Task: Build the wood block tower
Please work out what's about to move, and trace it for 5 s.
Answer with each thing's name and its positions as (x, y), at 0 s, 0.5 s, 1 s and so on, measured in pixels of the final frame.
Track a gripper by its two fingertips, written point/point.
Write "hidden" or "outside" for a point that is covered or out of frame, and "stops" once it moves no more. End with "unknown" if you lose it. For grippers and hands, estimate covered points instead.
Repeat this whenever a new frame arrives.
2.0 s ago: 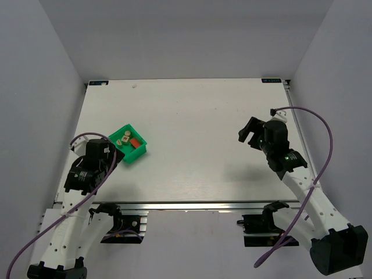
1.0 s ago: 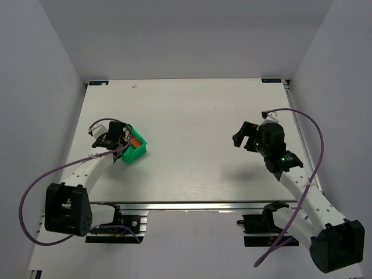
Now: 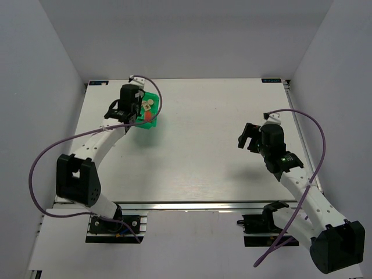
green plastic bin: (145, 110) (140, 108) (147, 112) (157, 120) (161, 123) (159, 108) (136, 121) (116, 127) (112, 131) stops
red arch block: (148, 116) hidden hidden hidden (194, 145) stops
natural wood cube: (151, 102) hidden hidden hidden (194, 121) (194, 121) (194, 121) (194, 121) (194, 121) hidden hidden
natural wood cube: (146, 107) hidden hidden hidden hidden (189, 131) stops
natural wood cube: (144, 103) hidden hidden hidden hidden (184, 126) stops
robot's left gripper: (130, 107)/(132, 107) (134, 99)/(135, 100) (149, 105)/(149, 106) (163, 114)/(162, 116) (168, 119)/(167, 120) (165, 109)/(166, 111) (126, 118)/(128, 118) (106, 134)/(107, 134) (96, 135)/(109, 128) (115, 129)/(131, 122) (126, 132)/(141, 126)
robot's right gripper: (240, 138)/(258, 141) (241, 139)/(260, 142) (242, 139)/(260, 142) (241, 139)/(260, 142) (241, 141)/(259, 144) (239, 146)/(257, 150) (235, 143)/(252, 146) (216, 141)/(231, 136) (197, 147)/(209, 138) (194, 150)/(202, 142) (194, 147)/(199, 143)

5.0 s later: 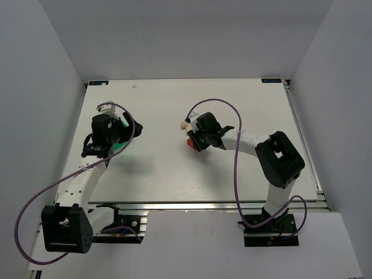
red arch block: (193, 144) (177, 159) (176, 170) (177, 168) (180, 166) (180, 166) (180, 166) (182, 164) stops
robot's left gripper: (126, 132)/(141, 126) (131, 136)/(146, 130) (132, 135)/(146, 129) (133, 136)/(147, 130) (133, 135)/(147, 130) (133, 135)/(146, 130) (130, 140)/(144, 132) stops
robot's right gripper: (194, 147)/(199, 143) (181, 160)/(184, 158) (178, 169)/(181, 170) (180, 167)/(183, 168) (181, 164)/(187, 166) (181, 159)/(191, 159) (180, 171)/(188, 158) (183, 168)/(190, 154) (183, 167)/(191, 152) (199, 139)/(213, 130) (214, 139)/(225, 135)

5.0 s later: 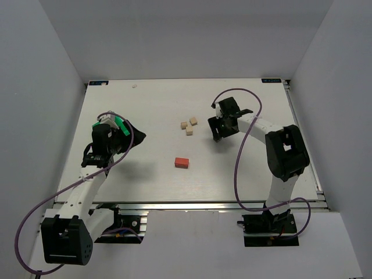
dark olive cube: (217, 138) (217, 138) (217, 138) (209, 137) (190, 148) (188, 149) (188, 148) (184, 157) (184, 154) (186, 152) hidden
robot's left gripper: (131, 142)/(144, 135) (137, 140)/(150, 134) (143, 138)/(155, 134) (161, 142)/(170, 140) (182, 147)/(188, 147) (188, 147)/(191, 147) (190, 143)/(191, 146) (188, 153)/(186, 158) (189, 150)/(187, 155) (188, 147)/(186, 152) (197, 122)/(195, 132)
robot's right gripper: (214, 139)/(226, 135) (213, 137)/(220, 134) (216, 140)/(221, 138) (210, 139)/(214, 135) (189, 152)/(190, 146) (190, 154)/(191, 148) (193, 155)/(201, 141) (189, 163)/(192, 145) (183, 160)/(188, 148) (183, 156)/(186, 153) (202, 144)/(207, 141)

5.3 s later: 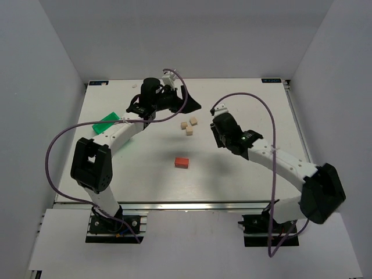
robot's left gripper: (188, 105)/(200, 106) (148, 127)/(166, 125) (144, 129)/(161, 125) (142, 129)/(160, 125) (143, 128)/(161, 125) (144, 128)/(162, 125) (144, 128)/(162, 125) (144, 128)/(162, 125) (144, 130)/(162, 127) (144, 130)/(162, 127) (148, 129)/(165, 127)
robot's right gripper: (219, 138)/(226, 136) (235, 149)/(240, 145) (231, 151)/(236, 147) (221, 155)/(229, 148) (211, 156)/(224, 150) (212, 150)/(224, 149) (219, 150)/(225, 149) (232, 146)/(237, 144) (220, 150)/(232, 145) (226, 151)/(240, 150) (227, 146)/(233, 145)

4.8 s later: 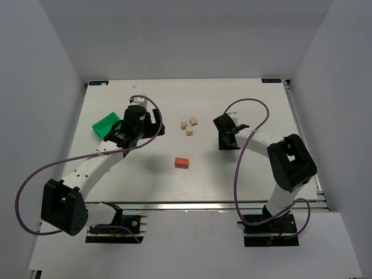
dark olive cube: hidden (215, 144) (193, 148) (193, 145) (188, 144) (184, 153) (184, 155) (184, 155) (185, 153) (189, 149) (186, 149)
robot's left gripper: (145, 129)/(163, 127) (162, 129)/(178, 130) (183, 138)/(193, 141) (188, 143)/(191, 144) (187, 141)/(190, 145) (183, 150)/(183, 157) (183, 152)/(183, 159) (183, 152)/(183, 160) (181, 142)/(184, 159) (161, 138)/(176, 146) (141, 145)/(159, 141)
robot's right gripper: (225, 147)/(234, 147) (217, 146)/(223, 143) (191, 150)/(194, 144) (190, 146)/(192, 140) (190, 154)/(199, 137) (190, 165)/(195, 146) (185, 164)/(187, 149) (184, 159)/(185, 153) (184, 157)/(185, 151) (192, 152)/(194, 146) (187, 152)/(189, 146)

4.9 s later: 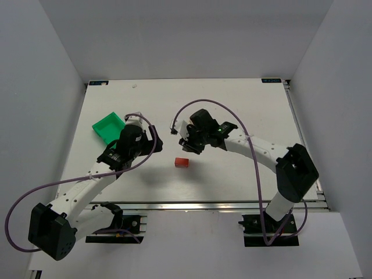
dark olive cube: (187, 148) (185, 155) (185, 158) stops
robot's left gripper: (144, 145)/(161, 142) (137, 144)/(156, 140) stops
robot's right gripper: (188, 150)/(190, 145) (187, 157)/(188, 152) (188, 161)/(189, 155) (186, 161)/(187, 155) (186, 160)/(187, 155) (187, 161)/(188, 156) (186, 162)/(187, 155) (186, 163)/(187, 156) (185, 164)/(186, 156) (179, 158)/(182, 140) (186, 126)/(199, 118)

